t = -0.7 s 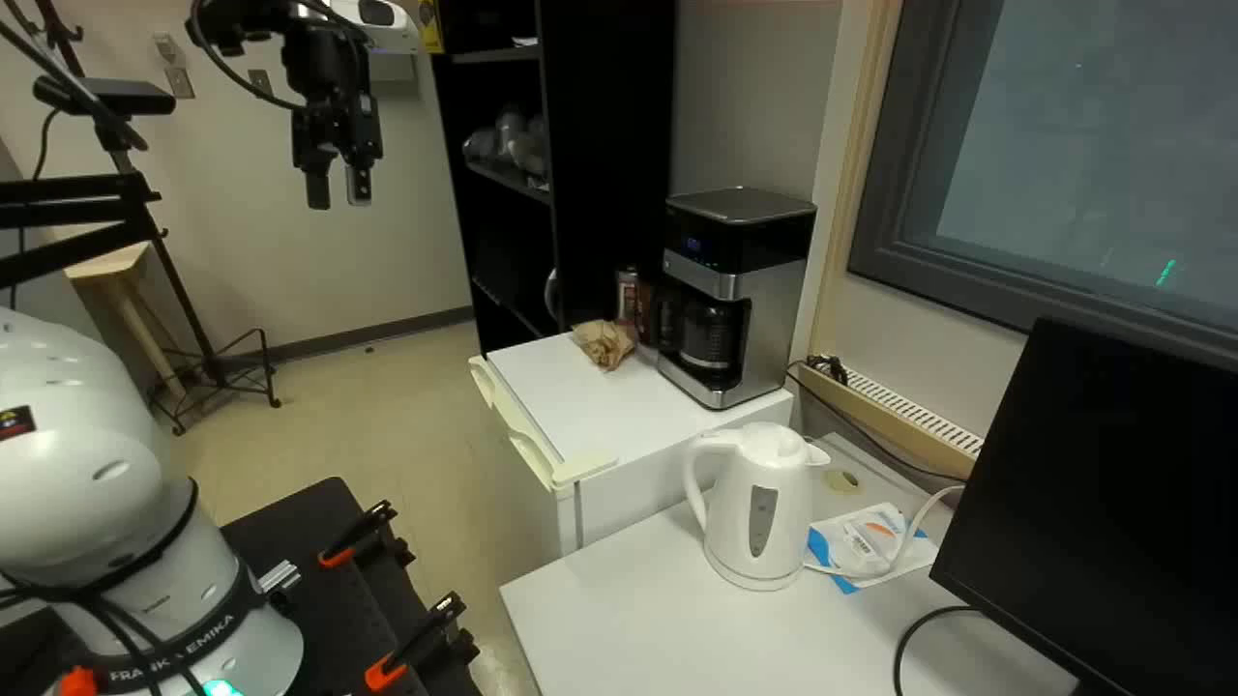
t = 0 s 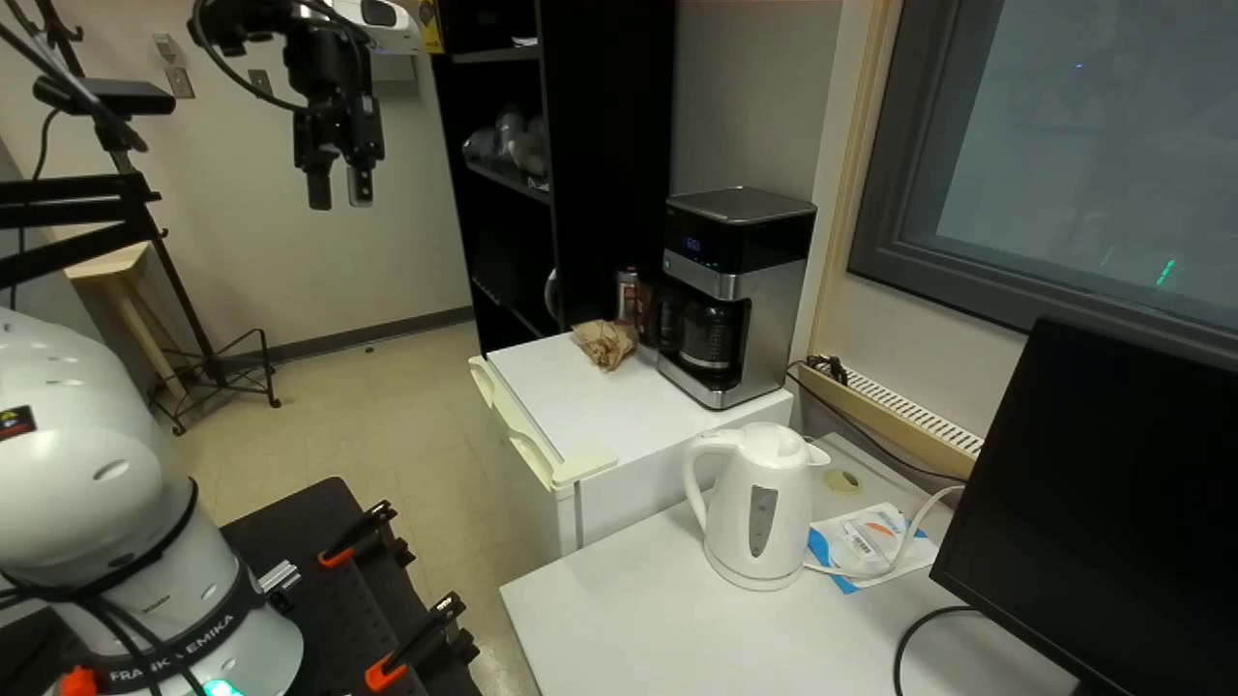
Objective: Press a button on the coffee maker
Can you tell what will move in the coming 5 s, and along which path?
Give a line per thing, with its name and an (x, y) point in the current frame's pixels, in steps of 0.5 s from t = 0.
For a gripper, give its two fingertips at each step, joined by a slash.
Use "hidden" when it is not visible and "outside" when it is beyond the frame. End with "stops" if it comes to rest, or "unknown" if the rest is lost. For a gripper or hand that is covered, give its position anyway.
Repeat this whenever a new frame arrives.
gripper: (365, 207)/(328, 212) (426, 225)/(376, 236) (525, 250)/(474, 267) (587, 274)/(573, 281) (629, 290)/(628, 290) (659, 300)/(658, 300) (681, 293)/(681, 293) (691, 284)/(690, 284) (701, 277)/(701, 277) stops

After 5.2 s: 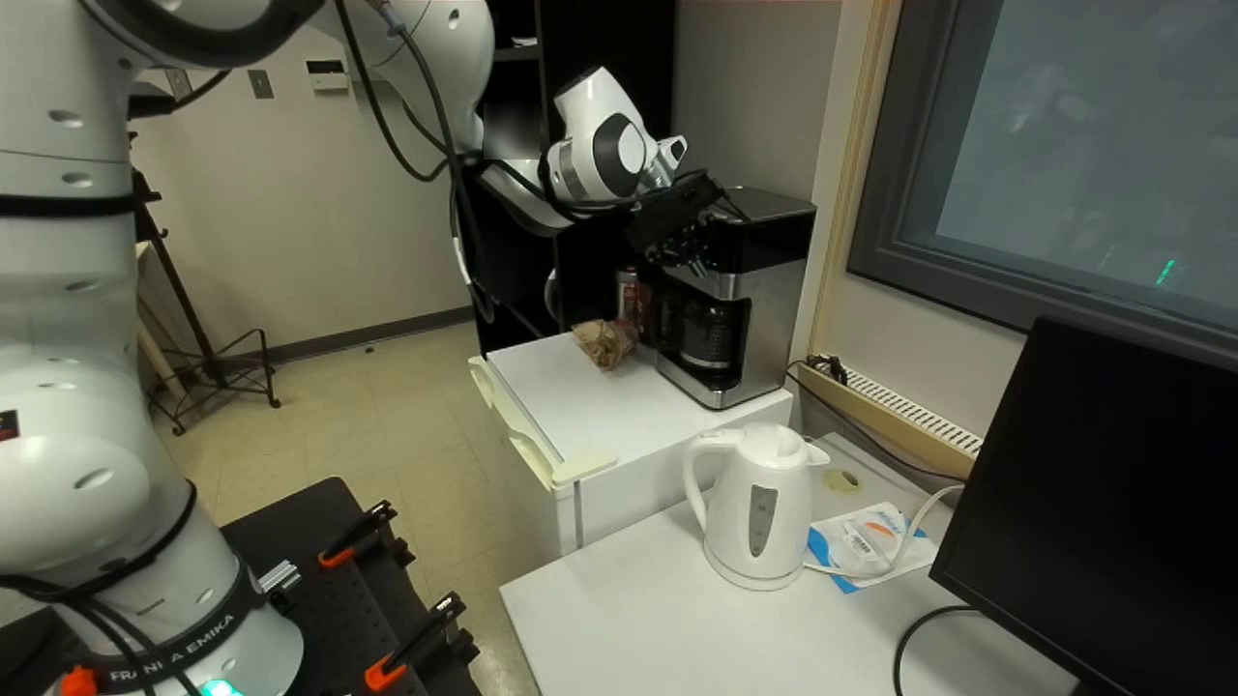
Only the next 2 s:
gripper: (703, 273)/(703, 273) (678, 276)/(678, 276) (644, 281)/(643, 282) (616, 284)/(616, 284) (583, 305)/(583, 305)

